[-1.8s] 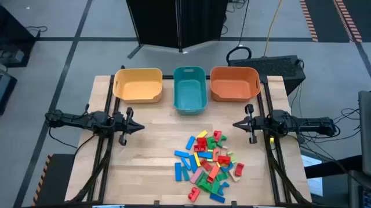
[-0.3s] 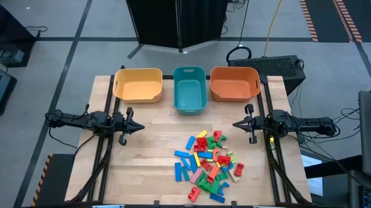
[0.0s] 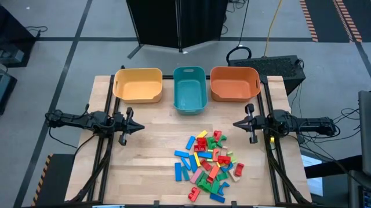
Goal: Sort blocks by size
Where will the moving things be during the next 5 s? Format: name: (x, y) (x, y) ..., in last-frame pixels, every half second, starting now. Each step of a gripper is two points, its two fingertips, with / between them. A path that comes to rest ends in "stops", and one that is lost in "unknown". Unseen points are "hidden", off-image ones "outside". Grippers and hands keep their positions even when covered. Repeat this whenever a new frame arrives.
green arch block: (221, 140) (221, 140) (221, 140) (221, 140) (221, 140) (221, 140) (221, 140) (221, 140) (222, 140) (222, 138) (224, 120)
robot's left gripper: (145, 128)/(145, 128) (145, 127)/(145, 127) (144, 121)/(144, 121) (145, 113)/(145, 113) (151, 112)/(151, 112) (155, 111)/(155, 111) (158, 114)/(158, 114) (159, 115)/(159, 115) (159, 115)/(159, 115) (160, 115)/(160, 115) (171, 116)/(171, 116)
robot's right gripper: (233, 125)/(233, 125) (234, 122)/(234, 122) (228, 121)/(228, 118) (224, 123)/(225, 118) (218, 128)/(219, 122) (222, 135)/(222, 129) (225, 140)/(225, 134) (223, 140)/(223, 134) (223, 138)/(223, 136) (224, 136)/(224, 135) (226, 114)/(226, 113)

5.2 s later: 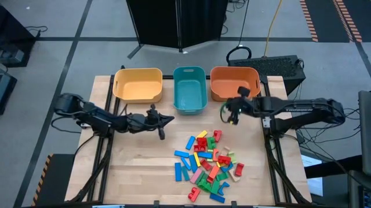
green arch block: (225, 109) (231, 88) hidden hidden hidden (232, 92) stops
robot's left gripper: (175, 118)/(175, 118) (179, 123)/(179, 123) (180, 127)/(180, 127) (180, 130)/(180, 132) (180, 132)/(181, 136) (184, 134)/(184, 138) (191, 137)/(191, 141) (193, 139)/(193, 142) (194, 133)/(194, 137) (195, 125)/(196, 128) (195, 129)/(196, 133)
robot's right gripper: (228, 102)/(228, 101) (236, 84)/(237, 84) (233, 88)/(234, 87) (232, 88)/(233, 88) (230, 90)/(234, 86) (228, 89)/(232, 84) (226, 106)/(228, 102) (227, 124)/(229, 119) (234, 142)/(234, 138) (236, 150)/(237, 146) (235, 152)/(235, 147)

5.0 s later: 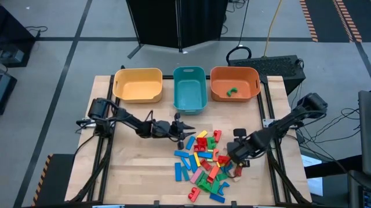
light green arch block: hidden hidden hidden hidden hidden hidden (226, 106) (227, 89) (227, 88) hidden (225, 85)
robot's left gripper: (195, 129)/(196, 133) (195, 139)/(195, 142) stops
robot's right gripper: (235, 152)/(235, 147) (232, 155)/(231, 150) (231, 154)/(230, 150) (232, 152)/(231, 150) (233, 148)/(233, 148) (230, 126)/(230, 126) (228, 102)/(228, 102) (233, 85)/(234, 84) (232, 86)/(233, 85) stops

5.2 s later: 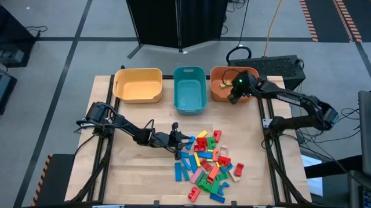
yellow arch block: (221, 163) (221, 163) (221, 163) (221, 163) (221, 163) hidden hidden (224, 155) stops
red notched block: (224, 161) (224, 161) (224, 161) (224, 161) (221, 161) (213, 161) (208, 161) stops
robot's right gripper: (232, 91)/(235, 88) (232, 111)/(234, 107) (232, 133)/(233, 128) (234, 156)/(234, 154) (226, 166)/(226, 164) (215, 157)/(215, 155) (214, 154)/(213, 152) (217, 149)/(217, 144) (220, 147)/(219, 143) (222, 143)/(222, 139) (222, 144)/(222, 139)

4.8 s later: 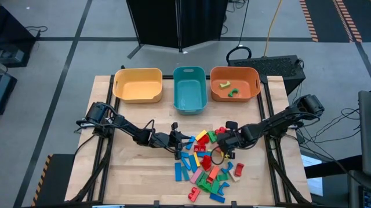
orange arch block: (219, 148) (219, 148) (218, 148) (219, 145) (220, 123) (225, 104) hidden (227, 92) stops
robot's right gripper: (222, 144)/(223, 139) (222, 144)/(222, 140) (221, 143)/(221, 141) (222, 141)/(222, 140) (223, 120)/(224, 119) (229, 95)/(230, 95) (231, 86)/(232, 85) (230, 90)/(232, 89) (229, 87)/(232, 84) (229, 90)/(232, 87) (223, 109)/(225, 105)

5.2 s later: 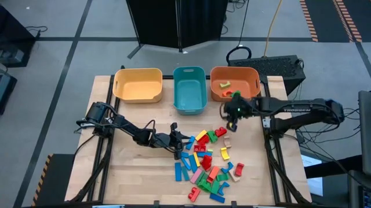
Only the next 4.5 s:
natural wood arch block: (227, 142) (227, 142) (227, 142) hidden hidden hidden (224, 112) (226, 91) stops
robot's left gripper: (191, 139)/(191, 142) (191, 139)/(191, 142) (191, 139)/(191, 142) (191, 139)/(191, 142) (191, 139)/(191, 142) (191, 138)/(191, 142) (191, 138)/(191, 142) (191, 138)/(191, 142) (191, 136)/(191, 140) (191, 128)/(192, 131)
robot's right gripper: (223, 119)/(224, 114) (225, 137)/(224, 132) (226, 141)/(226, 136) (226, 141)/(226, 137) (225, 139)/(225, 138) (228, 123)/(228, 122) (229, 104)/(229, 103) (236, 86)/(237, 85) (233, 87)/(234, 86) (231, 88)/(235, 86)

